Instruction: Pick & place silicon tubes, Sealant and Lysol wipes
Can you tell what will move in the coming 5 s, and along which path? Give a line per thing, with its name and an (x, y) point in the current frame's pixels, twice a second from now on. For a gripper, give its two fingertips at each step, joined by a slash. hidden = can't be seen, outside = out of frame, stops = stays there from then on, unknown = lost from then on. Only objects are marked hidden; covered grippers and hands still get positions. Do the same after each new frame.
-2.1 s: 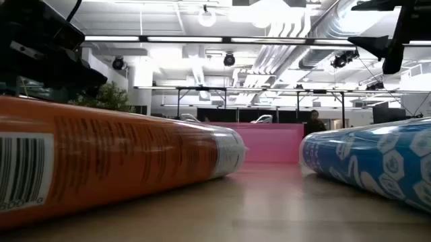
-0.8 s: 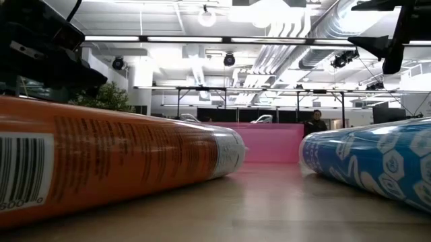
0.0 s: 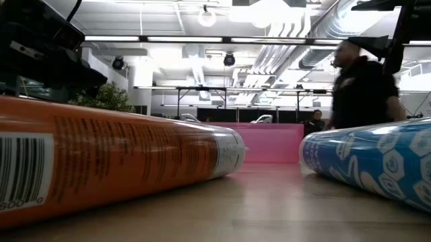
robot's left gripper: (103, 83)/(103, 83) (103, 83)/(103, 83) (103, 83)/(103, 83) (103, 83)/(103, 83) (103, 83)/(103, 83) (104, 81)/(104, 81) (105, 79)/(105, 79) (105, 80)/(105, 79) (122, 64)/(118, 47) (103, 27)/(95, 14) (81, 36)/(81, 35)

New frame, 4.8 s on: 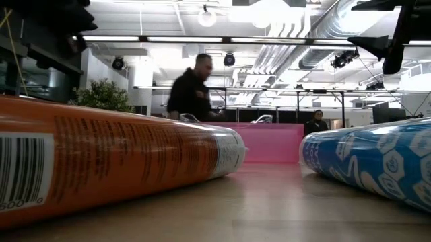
robot's left gripper: (95, 28)/(93, 22) (80, 50)/(80, 50) (88, 63)/(88, 63) (41, 31)/(41, 31) outside/(20, 34) outside outside outside outside outside outside

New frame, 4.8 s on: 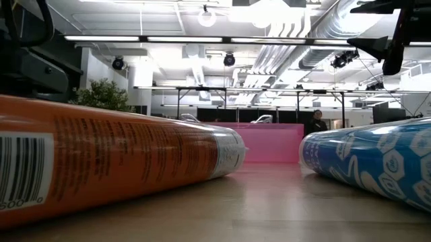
orange sealant tube with white nozzle: hidden hidden hidden hidden hidden (62, 69) (54, 28) (121, 22) (139, 26) (180, 19) (220, 12)
robot's left gripper: outside outside outside outside outside (73, 93)/(90, 80) outside outside (163, 9)/outside (168, 7)/outside outside

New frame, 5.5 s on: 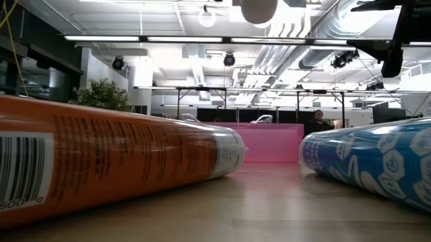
orange sealant tube with white nozzle: (260, 5) (264, 10) (266, 12) (266, 12) (265, 12) (264, 13) (264, 12) (265, 10) (269, 12) (275, 15) (268, 33)
robot's left gripper: outside outside outside outside outside outside outside outside outside outside (258, 38)/(274, 15)
robot's right gripper: (351, 11)/(346, 41) (352, 8)/(346, 39) (349, 9)/(348, 29) (350, 10)/(348, 31) outside/(348, 17) outside outside outside outside outside outside

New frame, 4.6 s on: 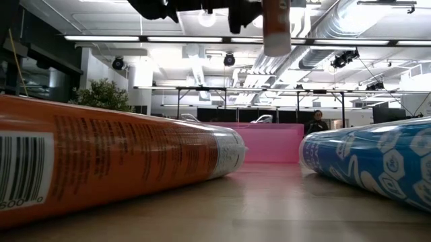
orange sealant tube with white nozzle: (276, 16) (265, 37) (255, 59) (248, 80) (246, 102) (247, 106) (248, 109) (249, 112) (247, 113) stops
robot's left gripper: (275, 6)/outside (249, 47)/(266, 27) (228, 65)/(241, 49) (215, 62)/(219, 43) (208, 39)/(205, 17) stops
robot's right gripper: outside outside/(264, 5) (246, 32)/(248, 37) (229, 68)/(233, 72) (228, 86)/(234, 89) (231, 93)/(237, 94) (231, 93)/(237, 95) (231, 98)/(237, 100) (231, 102)/(237, 103) (229, 102)/(235, 103) (228, 104)/(240, 107)

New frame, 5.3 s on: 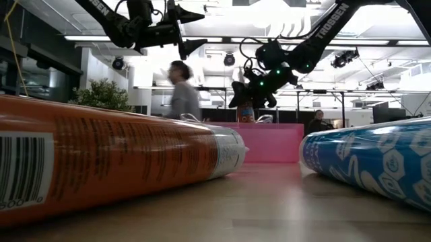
robot's left gripper: (208, 39)/(205, 17) (208, 39)/(205, 17) (208, 40)/(205, 17) (208, 42)/(206, 19) (208, 43)/(206, 21) (212, 49)/(209, 24) (227, 54)/(224, 22) (240, 45)/outside (247, 32)/outside outside outside
robot's right gripper: (229, 106)/(241, 108) (235, 101)/(247, 103) (239, 97)/(251, 100) (243, 96)/(254, 100) (258, 94)/(268, 98) (291, 81)/(301, 91) (324, 69)/(332, 85) (365, 61)/(362, 77) (401, 45)/(406, 63) outside outside

